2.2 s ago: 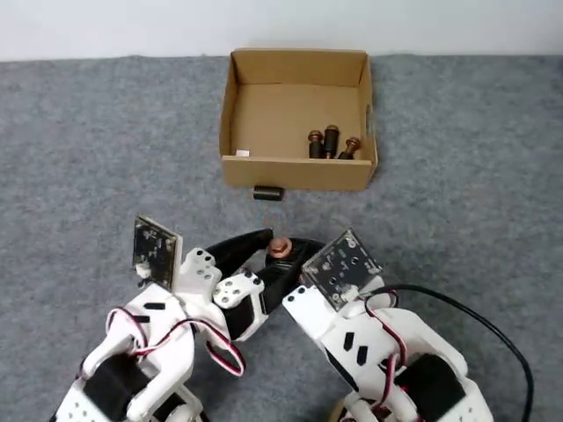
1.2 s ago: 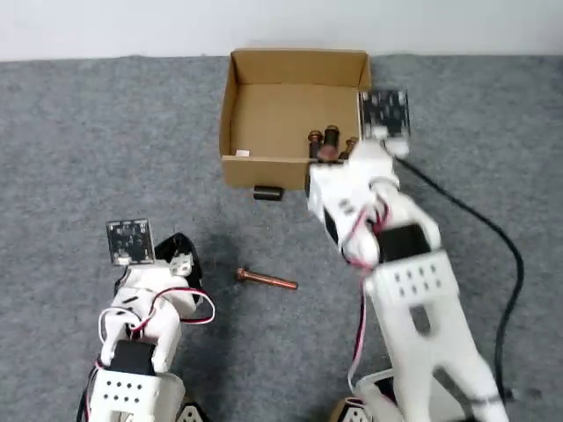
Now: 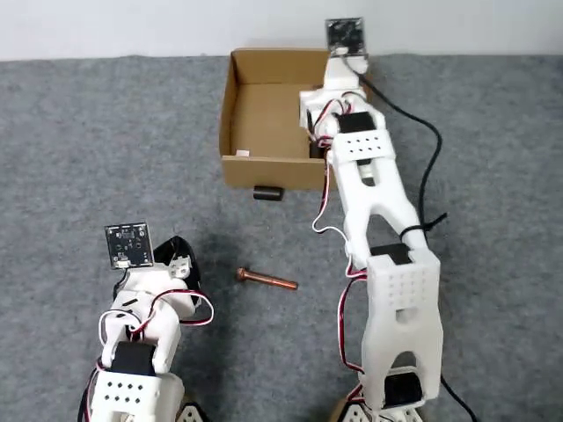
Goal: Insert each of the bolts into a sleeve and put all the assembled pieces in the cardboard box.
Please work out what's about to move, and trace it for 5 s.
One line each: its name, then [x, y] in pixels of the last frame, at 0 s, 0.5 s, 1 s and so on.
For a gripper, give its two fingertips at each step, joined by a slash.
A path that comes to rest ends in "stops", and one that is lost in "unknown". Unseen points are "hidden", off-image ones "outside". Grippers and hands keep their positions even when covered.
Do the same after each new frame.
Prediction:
copper bolt: hidden hidden [252, 121] [238, 121] stops
black sleeve: hidden hidden [257, 113] hidden [238, 111] stops
left gripper: [175, 238]/[181, 240] [162, 238]/[168, 240] [161, 238]/[167, 240] [161, 238]/[167, 240] [161, 238]/[167, 240] [161, 238]/[167, 240] [161, 238]/[167, 240] [161, 238]/[167, 240] [172, 258]/[179, 259] [192, 254]/[205, 258] [213, 251]/[231, 256]
right gripper: [311, 102]/[329, 99] [296, 113]/[315, 106] [282, 133]/[309, 119] [264, 179]/[278, 157] [267, 200]/[271, 176] [267, 204]/[269, 182] [266, 202]/[267, 186] [257, 198]/[263, 182] [269, 164]/[287, 156] [330, 214]/[349, 211] [391, 263]/[411, 266]

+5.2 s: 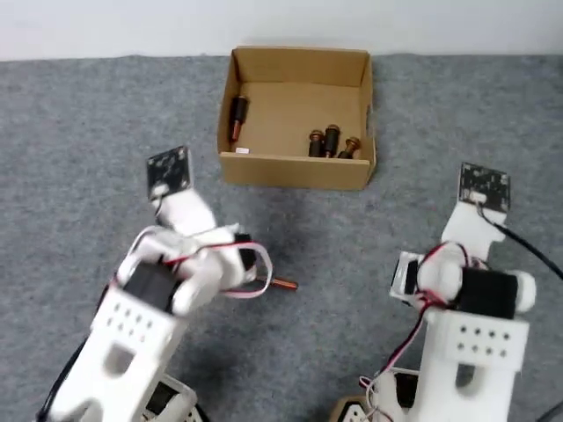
copper bolt: [267, 279] [267, 279] [266, 278] [265, 277] [251, 268] [261, 242] [254, 201] [238, 207] [247, 219] [254, 230] [257, 236]
black sleeve: hidden hidden hidden hidden hidden [421, 273] [393, 266] [345, 261] [310, 267] [283, 271] [287, 269]
left gripper: [221, 250]/[241, 256] [233, 260]/[262, 266] [237, 269]/[265, 272] [236, 275]/[253, 272] [236, 260]/[251, 257] [250, 230]/[265, 230] [241, 186]/[259, 187] [220, 193]/[239, 193] [227, 205]/[247, 205] [233, 215]/[254, 215] [234, 222]/[256, 222]
right gripper: [415, 283]/[436, 288] [418, 294]/[439, 299] [419, 293]/[440, 298] [420, 291]/[441, 296] [420, 291]/[441, 296] [409, 276]/[434, 280] [379, 266]/[406, 266] [333, 260]/[355, 254] [297, 268]/[318, 257] [269, 274]/[288, 258] [272, 272]/[291, 255]

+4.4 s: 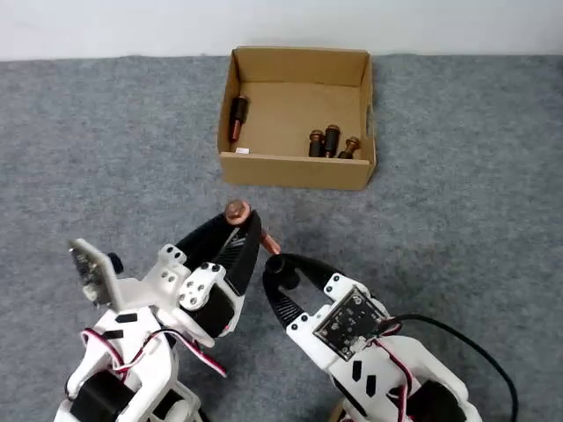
copper bolt: [253, 229] [256, 235] [259, 241] [269, 251] [282, 264] [287, 270] [315, 254] [365, 251] [388, 245] [383, 169] [359, 101]
black sleeve: [282, 272] [286, 269] [290, 267] [292, 267] [293, 268] [290, 272] [315, 257] [364, 256] [387, 251] hidden hidden
left gripper: [232, 214]/[253, 214] [234, 220]/[256, 221] [236, 227]/[258, 228] [248, 239]/[270, 241] [267, 255]/[289, 258] [247, 253]/[280, 267] [201, 244]/[218, 251] [176, 247]/[183, 249] [173, 258]/[181, 259] [170, 264]/[178, 266] [168, 267]/[175, 268]
right gripper: [268, 274]/[288, 258] [272, 272]/[290, 256] [275, 271]/[293, 253] [277, 270]/[294, 253] [279, 271]/[295, 254] [275, 273]/[294, 255] [302, 257]/[324, 244] [350, 252]/[377, 250] [371, 246]/[399, 250] [367, 173]/[393, 175] [345, 108]/[367, 109]

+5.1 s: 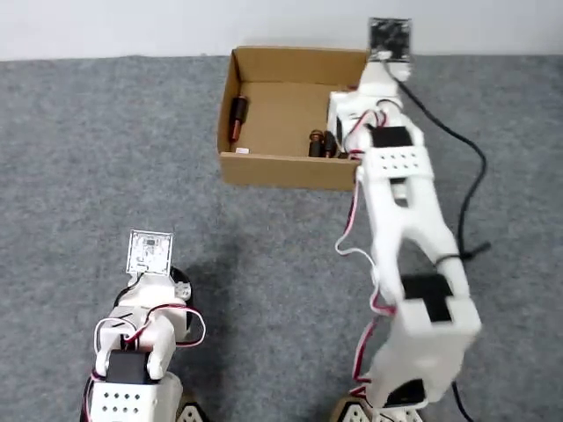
copper bolt: [353, 94] [331, 123] hidden hidden hidden [341, 144] stops
copper bolt with black sleeve: [316, 148] [315, 149] [306, 149] stops
copper bolt with black sleeve: [331, 142] hidden [316, 142] stops
right gripper: [339, 101]/[361, 102] [326, 134]/[345, 128] [325, 141]/[351, 131] [340, 145]/[369, 136] [365, 147]/[394, 143] [391, 149]/[419, 151] [401, 225]/[416, 227] [389, 259]/[397, 260] [382, 270]/[390, 270] [373, 271]/[381, 270] [370, 294]/[378, 294]

